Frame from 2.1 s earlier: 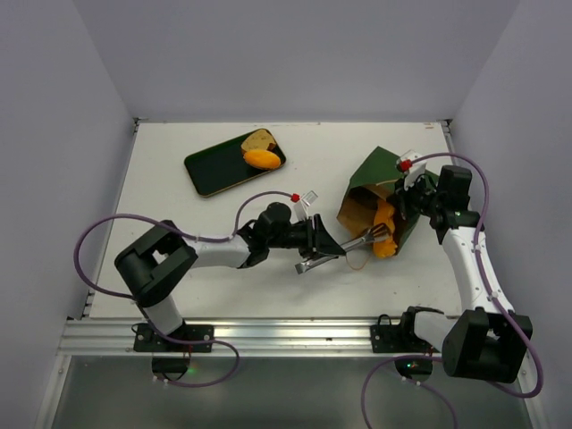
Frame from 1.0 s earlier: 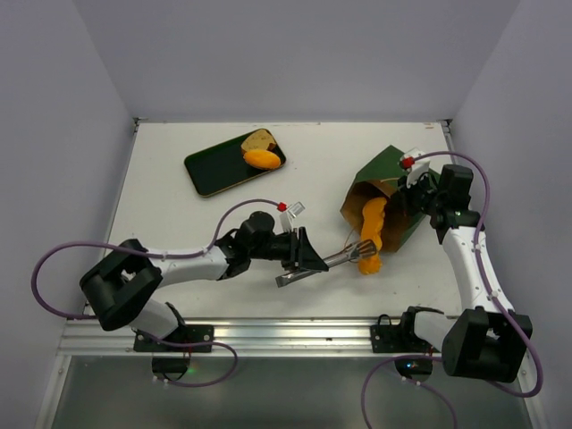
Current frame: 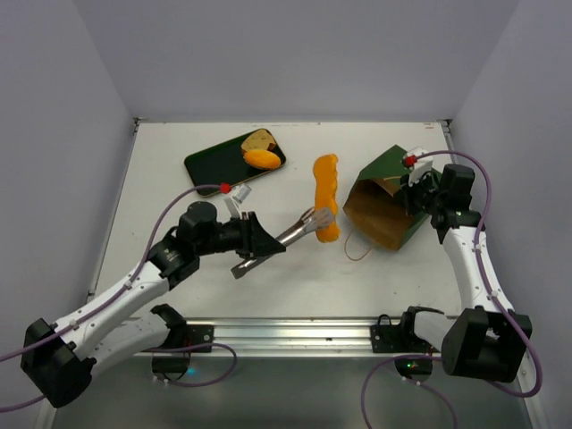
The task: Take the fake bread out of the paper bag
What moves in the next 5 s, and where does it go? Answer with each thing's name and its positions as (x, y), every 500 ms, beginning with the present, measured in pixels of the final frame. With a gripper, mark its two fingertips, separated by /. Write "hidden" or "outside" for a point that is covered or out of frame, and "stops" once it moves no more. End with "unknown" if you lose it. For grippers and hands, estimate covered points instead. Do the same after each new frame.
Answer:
long orange braided bread: (326, 198) (252, 156) (229, 155) (231, 159) stops
metal tongs: (282, 242) (246, 193) (231, 182) (232, 184) (233, 182) (233, 182) (233, 181) (232, 180) (232, 179) (230, 179) (226, 178)
robot's left gripper: (279, 247)/(285, 247) (245, 199)/(250, 191) (231, 189)/(235, 180) (231, 192)/(236, 184) (233, 190)/(238, 182) (232, 190)/(238, 182) (232, 191)/(238, 181) (231, 190)/(238, 179) (230, 191)/(237, 179) (228, 189)/(236, 177) (225, 194)/(232, 182)

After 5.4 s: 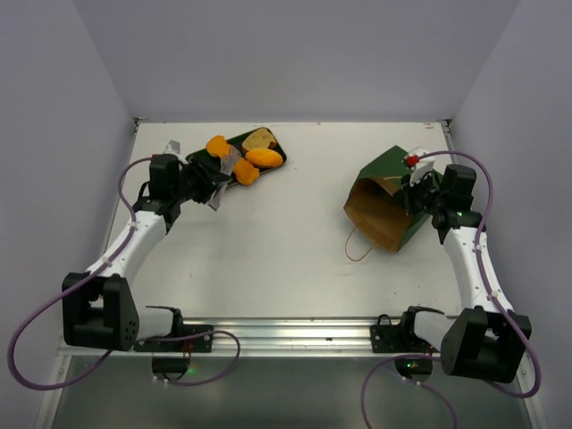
metal tongs: (223, 178) (263, 223) (303, 246) (345, 240) (359, 229) (364, 225) (368, 223) stops
robot's left gripper: (223, 186)/(230, 178) (266, 223)/(269, 223) (303, 264)/(306, 265) (345, 247)/(351, 244) (355, 237)/(362, 230) (356, 234)/(363, 226) (360, 233)/(366, 224) (362, 231)/(369, 221) (361, 227)/(368, 217) (356, 230)/(363, 221) (356, 229)/(363, 219)

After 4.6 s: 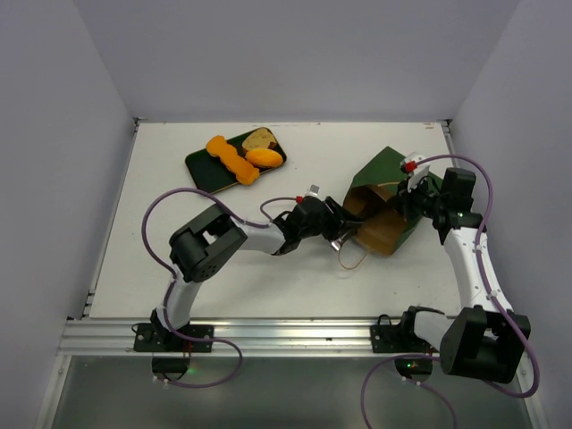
brown croissant: hidden hidden hidden hidden (382, 205) (374, 217) (369, 226) (320, 193) (267, 166) (232, 164) (209, 167)
metal tongs: (365, 222) (366, 220) (370, 213) (373, 211) (359, 221) (342, 234) (330, 246) (285, 222) (239, 201) (211, 196) (193, 194)
robot's left gripper: (356, 230)/(362, 220) (356, 228)/(363, 218) (359, 222)/(367, 212) (365, 219)/(369, 214) (356, 225)/(359, 221) (341, 239)/(344, 237) (328, 251)/(331, 250) (298, 247)/(300, 246) (237, 202)/(239, 199) (198, 192)/(200, 189) (193, 200)/(195, 196)

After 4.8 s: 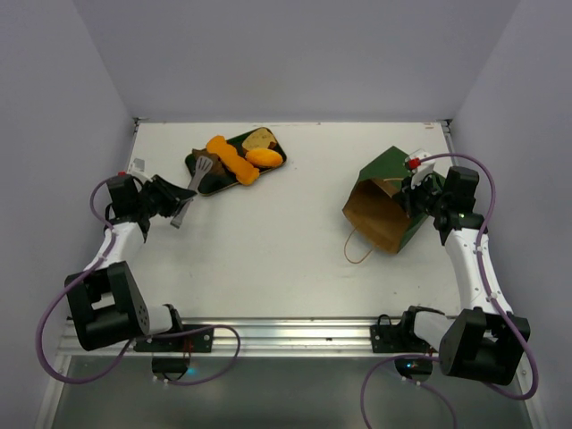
brown croissant: (208, 163) (210, 169) (209, 171) (209, 173) stops
green paper bag: (390, 199) (390, 199) (390, 199) (390, 199) (389, 200) (383, 205) (378, 204) (380, 198) (384, 197) (378, 201) (366, 207)
metal tongs: (191, 192) (193, 195) (190, 196) (188, 194) (187, 191) (208, 204) (233, 229) (255, 254) (297, 267) (321, 253) (322, 255)
robot's left gripper: (192, 197)/(194, 194) (192, 203)/(196, 197) (189, 205)/(195, 196) (186, 203)/(192, 193) (182, 196)/(188, 187) (212, 207)/(218, 201) (232, 239)/(237, 237) (247, 256)/(251, 254) (296, 281)/(302, 280) (320, 258)/(326, 256) (322, 261)/(328, 257)
robot's right gripper: (394, 196)/(394, 196) (394, 196)/(394, 196) (394, 196)/(394, 196) (394, 196)/(394, 196) (394, 196)/(394, 196) (386, 206)/(386, 206) (384, 205)/(384, 205) (386, 197)/(386, 197) (388, 196)/(388, 195) (385, 204)/(385, 204) (364, 226)/(364, 226)

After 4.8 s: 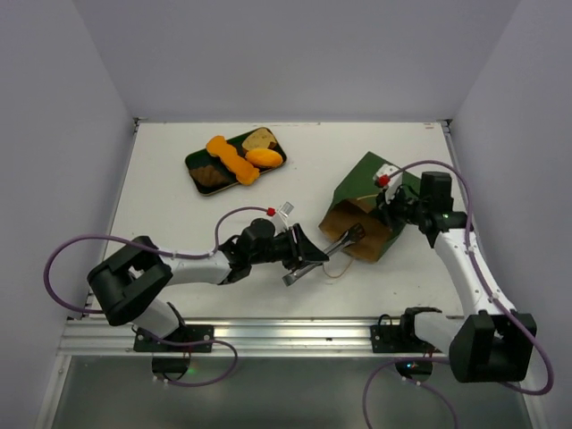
green paper bag: (369, 206) (362, 209) (357, 212) (354, 208) (357, 208) (361, 210) stops
metal tongs: (324, 254) (319, 258) (322, 253) (335, 239) (341, 239) (345, 239) (342, 238) (327, 243) (322, 246) stops
robot's left gripper: (322, 261)/(328, 258) (317, 265)/(323, 260) (322, 259)/(328, 253) (337, 243)/(343, 237) (340, 239)/(348, 234) (347, 244)/(355, 240) (350, 241)/(353, 240) (330, 243)/(333, 242) (323, 244)/(326, 243) stops
robot's right gripper: (371, 213)/(371, 212) (362, 226)/(362, 226) (352, 232)/(354, 230) (348, 217)/(350, 214) (348, 217)/(349, 215) (350, 225)/(351, 223) (351, 225)/(352, 224) (360, 222)/(362, 219) (357, 229)/(371, 205) (376, 213)/(397, 189) (392, 184)/(415, 182)

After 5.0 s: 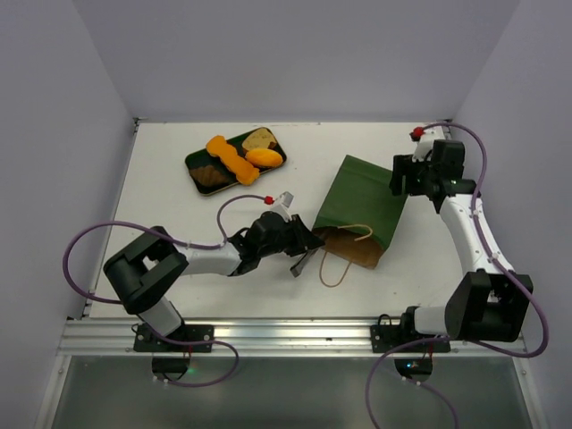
robot's right gripper: (392, 184)/(415, 182) (409, 183)/(425, 190) (405, 179)/(411, 184) (411, 180)/(411, 180) (413, 171)/(413, 172) (410, 170)/(410, 171) (398, 168)/(398, 168) (386, 164)/(386, 164) (402, 168)/(402, 168) (399, 181)/(405, 184) (397, 187)/(420, 184)

